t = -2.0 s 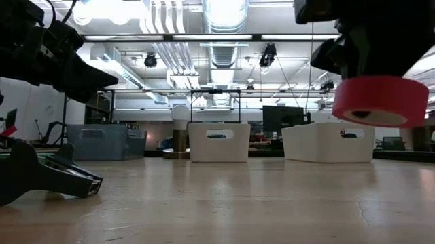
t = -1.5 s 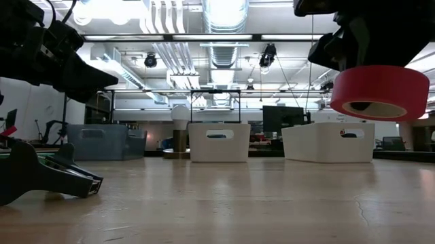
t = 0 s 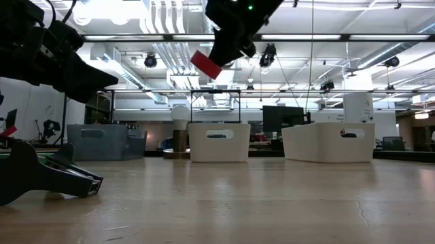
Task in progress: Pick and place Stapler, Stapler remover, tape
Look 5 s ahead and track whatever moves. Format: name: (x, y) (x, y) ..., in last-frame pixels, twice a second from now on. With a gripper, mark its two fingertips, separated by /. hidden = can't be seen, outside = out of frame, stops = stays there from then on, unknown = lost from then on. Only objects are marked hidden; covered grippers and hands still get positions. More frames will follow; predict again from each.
red tape roll: (206, 64) (209, 76) (213, 88) (217, 99) (222, 111) (227, 130) (230, 136) hidden hidden hidden hidden
white plastic bin: (219, 142) (219, 142) (219, 142) (219, 142) (221, 142) (226, 142) (230, 142) stops
robot's right gripper: (207, 68)/(209, 69) (218, 78)/(220, 79) (217, 88)/(219, 89) (219, 104)/(221, 105) (225, 114)/(227, 115) (230, 135)/(232, 136) (225, 129)/(231, 131) (222, 94)/(229, 99) (288, 63)/(285, 71) (433, 42)/(415, 53) outside

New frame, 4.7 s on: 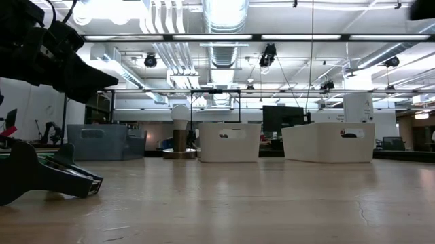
yellow tape roll: hidden hidden hidden hidden hidden hidden hidden (390, 22) (305, 11) (243, 20) (220, 66)
robot's right gripper: outside outside outside outside outside outside outside (405, 45)/(403, 48) (295, 24)/(295, 27) (244, 31)/(244, 33) (223, 69)/(225, 70)

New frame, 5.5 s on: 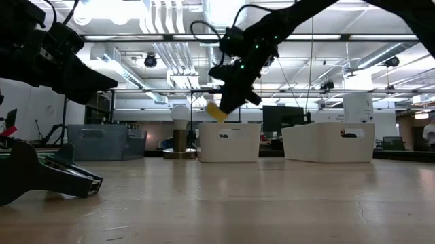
yellow tape roll: (217, 113) (225, 128) hidden hidden hidden hidden hidden hidden hidden hidden hidden
robot's right gripper: (219, 114)/(220, 114) (224, 135)/(226, 136) (225, 135)/(230, 136) (242, 82)/(246, 86) (335, 32)/(328, 42) outside outside outside outside outside outside

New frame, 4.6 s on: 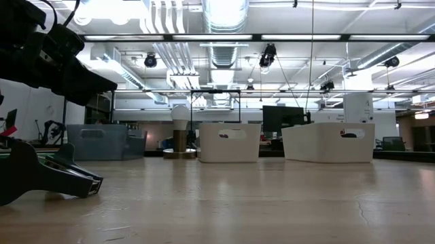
teal staple remover: hidden (391, 76) (313, 37) (239, 18) (216, 17) (211, 5) (210, 3) (209, 3) (207, 1) stops
robot's left gripper: (112, 92)/(112, 92) (112, 93)/(111, 92) (116, 79)/(116, 78) (118, 26)/(118, 26) (151, 24)/(147, 18) (186, 4)/outside (199, 7)/outside (191, 3)/outside (198, 5)/outside (198, 6)/outside (197, 3)/(197, 2)
robot's right gripper: outside (422, 91)/(422, 91) (332, 54)/(332, 54) (250, 35)/(250, 35) (226, 32)/(226, 32) (219, 19)/(220, 19) (219, 17)/(219, 17) (219, 17)/(219, 17) (216, 13)/(216, 13) stops

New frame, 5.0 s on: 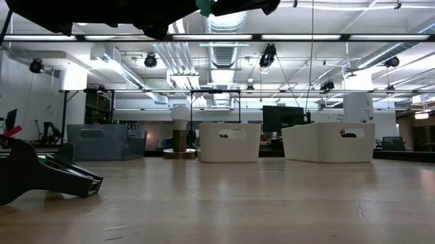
teal staple remover: (206, 1) (209, 9) (211, 17) (206, 33) (160, 60) (121, 95) hidden hidden hidden hidden hidden
robot's left gripper: (197, 3)/(197, 2) (196, 7)/(196, 7) (197, 15)/(197, 15) (193, 27)/(193, 27) (150, 57)/(150, 57) (111, 81)/(112, 81) (111, 114)/(112, 115) (117, 116)/(122, 117) (126, 101)/(124, 95) (61, 108)/(51, 100) (56, 119)/(46, 113)
robot's right gripper: (215, 14)/(215, 14) (215, 16)/(215, 17) (216, 19)/(221, 28) (234, 47)/(240, 52) (254, 85)/(259, 85) (250, 84)/(256, 86) (250, 84)/(256, 86) (250, 84)/(256, 86) (253, 89)/(259, 90) (260, 97)/(261, 98) (270, 72)/(270, 72)

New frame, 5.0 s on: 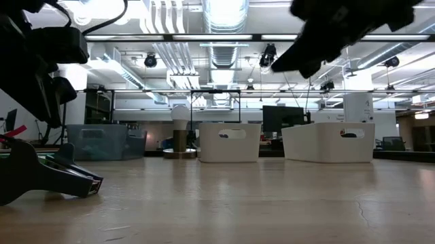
green tape roll: (24, 162) (24, 162) (24, 162) (28, 159) (99, 128) (173, 78) (214, 95) (236, 121) (234, 133) hidden hidden
robot's left gripper: (56, 119)/(46, 113) (37, 129)/(25, 123) (36, 155)/(24, 153) (43, 165)/(39, 165) (108, 129)/(107, 130) (176, 74)/(178, 73) (219, 93)/(221, 92) (230, 123)/(232, 123) (232, 136)/(234, 136) (230, 135)/(236, 135) (229, 132)/(237, 132)
robot's right gripper: (270, 72)/(270, 72) (324, 69)/(324, 69) (347, 73)/(347, 73) stops

